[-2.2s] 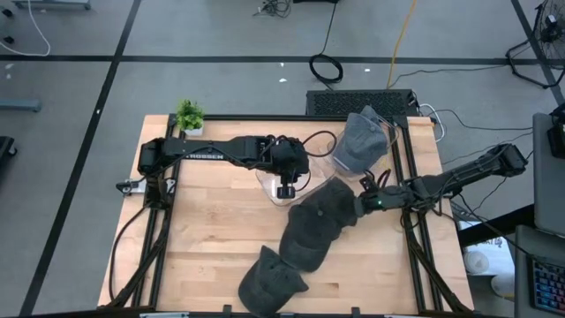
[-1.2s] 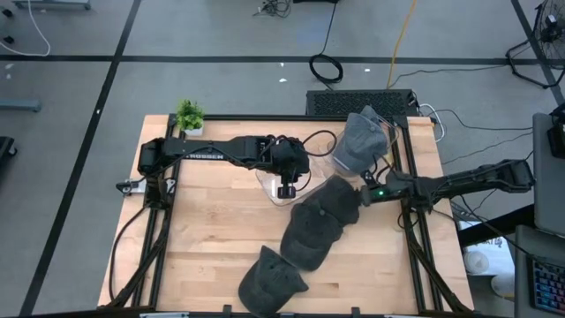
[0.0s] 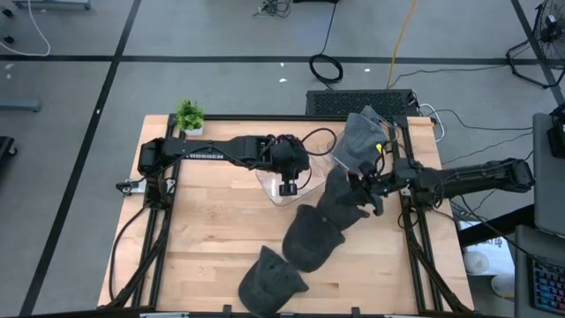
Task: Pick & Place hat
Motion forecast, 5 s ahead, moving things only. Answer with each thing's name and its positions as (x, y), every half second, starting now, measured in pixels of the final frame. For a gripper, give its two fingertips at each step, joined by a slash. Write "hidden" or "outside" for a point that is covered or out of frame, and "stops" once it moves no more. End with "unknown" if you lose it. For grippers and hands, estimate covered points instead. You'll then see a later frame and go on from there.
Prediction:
black baseball cap: (340, 199) (328, 183) (321, 165) (302, 170) (296, 173) (293, 172) (292, 166) (292, 165) (293, 165) (293, 165) (295, 158)
clear plastic container: (296, 173) (296, 173) (296, 173) (296, 173) (296, 173) (295, 169) (294, 163) stops
robot's left gripper: (301, 165)/(301, 170) (284, 153)/(288, 162) (272, 133)/(279, 144) (283, 122)/(288, 134) (288, 121)/(293, 134) (290, 124)/(294, 137) (287, 126)/(291, 139) (287, 126)/(291, 139) (287, 126)/(291, 139) (287, 126)/(291, 139) (281, 127)/(287, 139)
robot's right gripper: (337, 199)/(337, 199) (336, 178)/(336, 178) (322, 161)/(322, 161) (300, 160)/(300, 160) (289, 171)/(289, 171) (291, 168)/(291, 168) (293, 167)/(293, 158) (296, 161)/(298, 146) (306, 149)/(312, 134) (308, 177)/(309, 171) (311, 160)/(311, 160)

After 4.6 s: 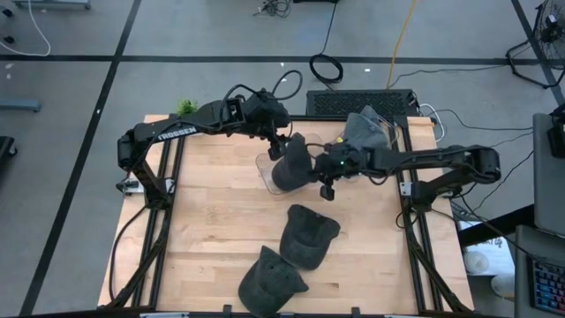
black baseball cap: (293, 165) (298, 158) (308, 161) (297, 171) (301, 172) (297, 160) (296, 169) (297, 158) (293, 161) (289, 164) (287, 164)
robot's right gripper: (308, 176)/(308, 175) (310, 159)/(310, 158) (310, 167)/(310, 167) (295, 168)/(295, 168) (307, 182)/(307, 182) (297, 160)/(297, 160) (298, 169)/(298, 169) (288, 149)/(288, 149) (296, 169)/(296, 169) (304, 158)/(304, 158) (300, 165)/(300, 157)

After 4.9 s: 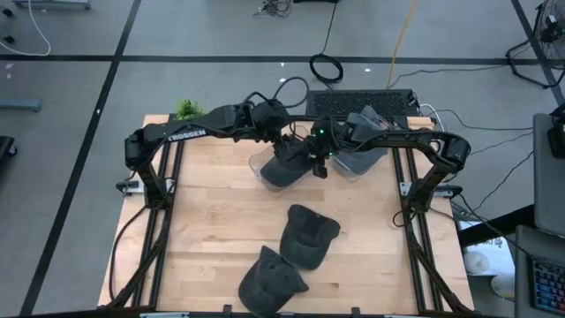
robot's left gripper: (282, 126)/(290, 137) (278, 127)/(285, 138) (282, 160)/(284, 164) (282, 177)/(282, 177) (277, 179)/(277, 179) (275, 164)/(275, 165) (278, 177)/(278, 177) (281, 173)/(281, 173) (291, 159)/(291, 160) (290, 149)/(292, 159) (254, 112)/(261, 121)
robot's right gripper: (301, 163)/(301, 158) (302, 161)/(302, 144) (326, 180)/(318, 162) (340, 188)/(330, 168) (342, 187)/(332, 167) (342, 187)/(332, 167) (342, 187)/(331, 167) (341, 188)/(331, 168) (343, 192)/(331, 174) (341, 204)/(329, 187) (341, 217)/(329, 198)

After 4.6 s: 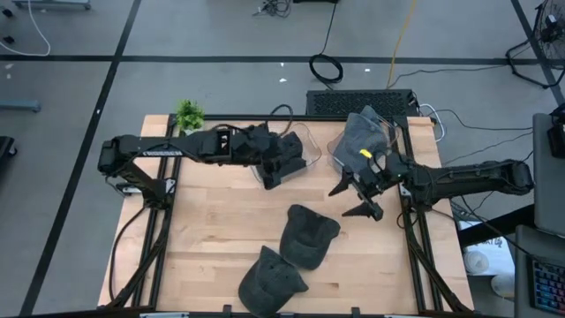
black baseball cap: (279, 158) (283, 163) (287, 168) (290, 172) (290, 172) (290, 172) (292, 175) (296, 180) stops
clear plastic container: (283, 155) (286, 159) (289, 163) (291, 166) (291, 166) (291, 166) (293, 169) (298, 175) (303, 178) stops
robot's left gripper: (288, 151)/(291, 162) (253, 116)/(260, 123) (263, 146)/(264, 147) (283, 147)/(284, 147) (289, 161)/(289, 162) (271, 135)/(271, 135) (282, 148)/(282, 148) (292, 157)/(292, 157) (295, 148)/(296, 149) (285, 137)/(286, 139) (289, 143)/(289, 145)
robot's right gripper: (342, 213)/(329, 194) (341, 217)/(329, 198) (341, 217)/(329, 198) (341, 217)/(329, 198) (341, 217)/(329, 198) (340, 216)/(329, 197) (338, 213)/(328, 194) (338, 213)/(328, 194) (334, 207)/(326, 188) (347, 233)/(348, 224) (341, 232)/(347, 227)

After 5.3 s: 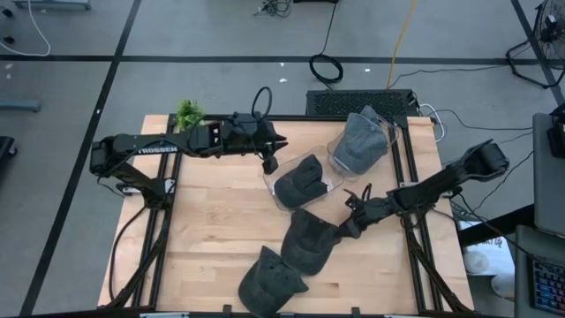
black baseball cap: (309, 242) (309, 242) (309, 243) (307, 243) (307, 243) (312, 243) (328, 244) (310, 207) (302, 185) (301, 177) (301, 177)
robot's right gripper: (334, 235)/(339, 228) (327, 244)/(325, 237) (326, 239)/(329, 233) (322, 242)/(326, 236) (320, 245)/(314, 241) (325, 248)/(317, 245) (329, 245)/(329, 245) (311, 198)/(311, 198) (303, 177)/(303, 177) (299, 175)/(299, 175) (297, 174)/(297, 174)

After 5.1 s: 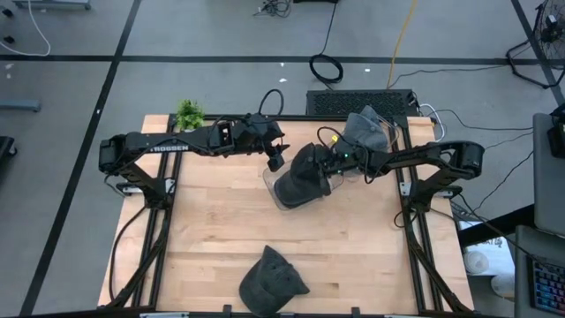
black baseball cap: (301, 177) (303, 175) (309, 170) (311, 170) (314, 170) (316, 170) (309, 173) (302, 175) (297, 177) stops
robot's right gripper: (297, 175)/(297, 173) (301, 176)/(300, 163) (311, 165)/(310, 150) (308, 180)/(307, 165) (316, 184)/(320, 172) (317, 176)/(321, 167) (309, 176)/(309, 174) (303, 176)/(303, 176) (295, 185)/(295, 185) stops

